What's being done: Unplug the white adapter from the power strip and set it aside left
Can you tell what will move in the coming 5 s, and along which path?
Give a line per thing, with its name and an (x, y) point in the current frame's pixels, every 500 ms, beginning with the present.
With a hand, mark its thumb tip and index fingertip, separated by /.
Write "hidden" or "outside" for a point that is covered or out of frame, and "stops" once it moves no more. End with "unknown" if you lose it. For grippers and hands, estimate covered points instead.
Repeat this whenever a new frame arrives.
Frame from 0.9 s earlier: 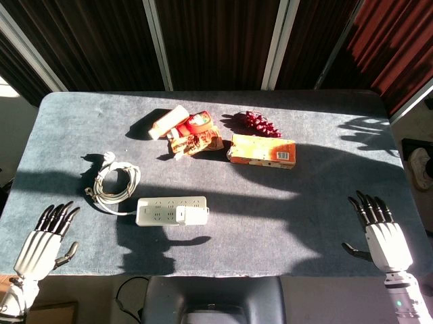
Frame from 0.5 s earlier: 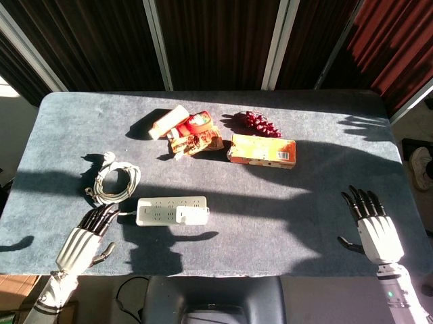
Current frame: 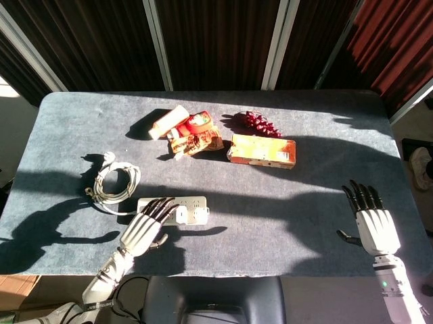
white adapter: (181, 215) hidden hidden hidden (181, 215) (183, 215) (185, 217) (184, 219) (183, 221) (176, 215) (136, 200)
left robot hand: (166, 235)/(179, 205) (185, 233)/(200, 202) (186, 229)/(201, 201) (186, 225)/(201, 198) (187, 225)/(198, 206) (185, 227)/(197, 207) (189, 227)/(199, 207) (188, 229)/(199, 208) (185, 232)/(200, 208) (178, 226)/(191, 202) (143, 209)/(150, 188)
right robot hand: (337, 231)/(342, 186) (341, 232)/(348, 186) (342, 232)/(348, 187) (342, 234)/(348, 188) (332, 236)/(334, 190) (277, 236)/(260, 206) (240, 238)/(218, 218) (222, 242)/(197, 226) (219, 243)/(195, 228) (222, 240)/(199, 224) (240, 229)/(220, 206)

